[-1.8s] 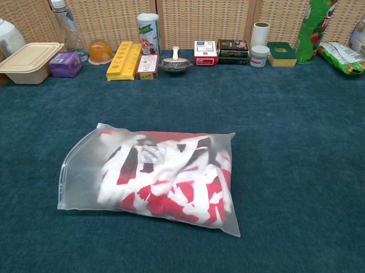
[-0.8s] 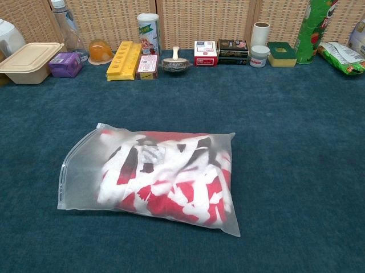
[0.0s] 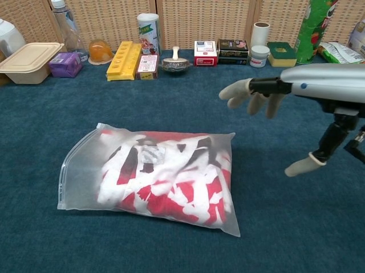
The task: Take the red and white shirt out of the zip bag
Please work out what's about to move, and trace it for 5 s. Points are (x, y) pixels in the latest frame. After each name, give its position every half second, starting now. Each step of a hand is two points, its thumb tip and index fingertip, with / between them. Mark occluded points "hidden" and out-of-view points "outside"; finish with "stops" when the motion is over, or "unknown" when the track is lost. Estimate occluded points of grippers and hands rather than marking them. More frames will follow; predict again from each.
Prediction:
translucent zip bag: (152, 175) (152, 175) (155, 173) (157, 172) (157, 172) (158, 173) (151, 173) (176, 141) (181, 134) stops
red and white shirt: (165, 174) (165, 174) (170, 169) (173, 165) (173, 165) (173, 167) (167, 172) (191, 143) (197, 138) stops
left robot hand: outside outside outside outside outside outside outside outside outside (22, 89)/(40, 74) (62, 101)/(85, 83)
right robot hand: (287, 172)/(221, 96) (226, 181)/(164, 114) (227, 147)/(172, 90) (224, 138)/(169, 87) (215, 166)/(156, 116) (205, 182)/(150, 137) (190, 180)/(151, 143) (201, 156)/(176, 116) (206, 152)/(182, 107) (207, 154)/(183, 105) (210, 153)/(185, 103)

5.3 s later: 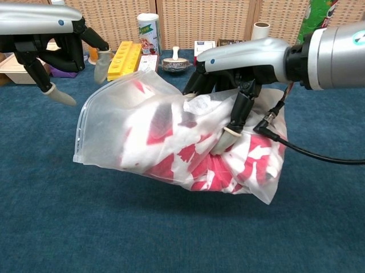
translucent zip bag: (182, 134) (186, 135) (186, 131) (184, 128) (184, 122) (186, 119) (187, 116) (184, 120) (185, 136) (196, 143) (207, 138)
red and white shirt: (200, 138) (204, 139) (203, 135) (202, 132) (202, 126) (202, 123) (201, 119) (197, 123) (197, 140) (209, 145) (217, 138)
left robot hand: (74, 104)/(99, 81) (108, 87)/(112, 75) (108, 90)/(117, 77) (117, 81)/(130, 68) (124, 80)/(139, 68) (125, 85)/(147, 73) (127, 92)/(152, 83) (125, 101)/(147, 93) (123, 121)/(141, 110) (137, 138)/(150, 123) (151, 136)/(159, 123)
right robot hand: (213, 153)/(188, 102) (218, 154)/(193, 103) (217, 149)/(193, 98) (215, 146)/(194, 93) (215, 140)/(194, 86) (213, 136)/(190, 81) (208, 132)/(186, 77) (203, 134)/(183, 80) (205, 149)/(189, 101) (221, 149)/(204, 106) (236, 129)/(205, 74)

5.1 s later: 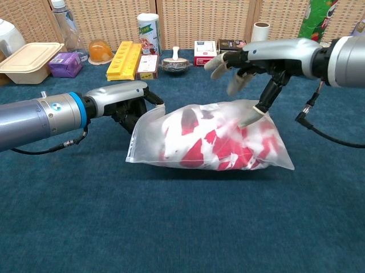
translucent zip bag: (209, 138) (210, 147) (209, 149) (210, 149) (210, 150) (210, 150) (211, 150) (209, 150) (207, 152) (206, 153) (210, 151)
red and white shirt: (219, 137) (220, 147) (220, 149) (220, 149) (220, 150) (220, 150) (221, 150) (219, 151) (215, 152) (213, 154) (207, 151)
left robot hand: (154, 135)/(161, 123) (157, 132)/(164, 119) (156, 132)/(164, 120) (155, 134)/(163, 122) (155, 136)/(163, 125) (157, 138)/(164, 127) (158, 139)/(166, 129) (158, 140)/(167, 130) (158, 140)/(167, 130) (154, 137)/(161, 128) (145, 129)/(152, 120)
right robot hand: (240, 125)/(205, 68) (271, 106)/(226, 46) (301, 129)/(253, 85) (301, 168)/(251, 141) (284, 181)/(236, 162) (280, 180)/(236, 165) (283, 183)/(241, 171) (276, 180)/(245, 173) (268, 177)/(251, 176) (268, 178)/(257, 179) (277, 177)/(265, 178)

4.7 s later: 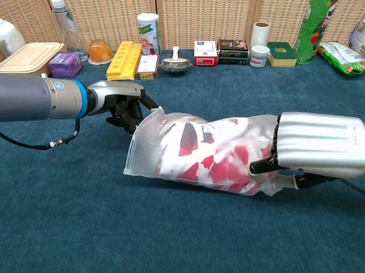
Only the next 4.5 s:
translucent zip bag: (206, 153) (212, 150) (222, 144) (240, 130) (267, 126) (283, 124) (280, 124) (277, 125) stops
red and white shirt: (213, 154) (204, 149) (195, 142) (178, 130) (152, 120) (139, 118) stops
left robot hand: (151, 135)/(158, 126) (141, 124)/(147, 116) (130, 114)/(135, 107) (110, 101)/(115, 94) (83, 92)/(88, 85) (71, 97)/(83, 86) (56, 100)/(79, 62) outside outside outside
right robot hand: (270, 179)/(259, 180) (281, 175)/(270, 176) (295, 169)/(283, 169) (319, 155)/(306, 155) (345, 145)/(332, 144) (359, 133)/(347, 130) (364, 124)/(326, 100) outside outside outside

